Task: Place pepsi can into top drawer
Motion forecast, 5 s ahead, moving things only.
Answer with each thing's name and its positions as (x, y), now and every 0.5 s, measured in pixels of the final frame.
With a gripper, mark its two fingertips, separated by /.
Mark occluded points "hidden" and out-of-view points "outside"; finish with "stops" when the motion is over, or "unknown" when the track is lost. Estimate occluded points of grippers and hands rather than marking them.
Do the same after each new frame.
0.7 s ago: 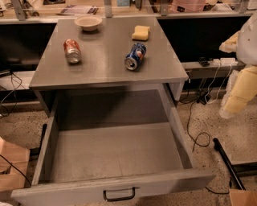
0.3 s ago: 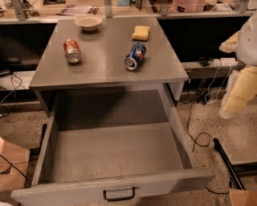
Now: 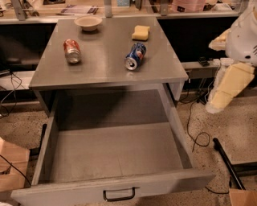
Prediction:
blue pepsi can: (135, 56) (135, 56) (135, 56) (135, 56) (135, 56) (135, 56) (135, 56) (135, 56) (133, 55) (130, 54) (129, 53)
robot gripper with yellow fingers: (211, 109)/(210, 45) (188, 97)/(192, 43) (179, 87)/(183, 39) (173, 82)/(176, 37) (155, 80)/(160, 38) (142, 72)/(152, 35) (134, 68)/(146, 36) (129, 67)/(142, 39) (127, 66)/(138, 41) (126, 64)/(135, 42) (126, 63)/(134, 41)

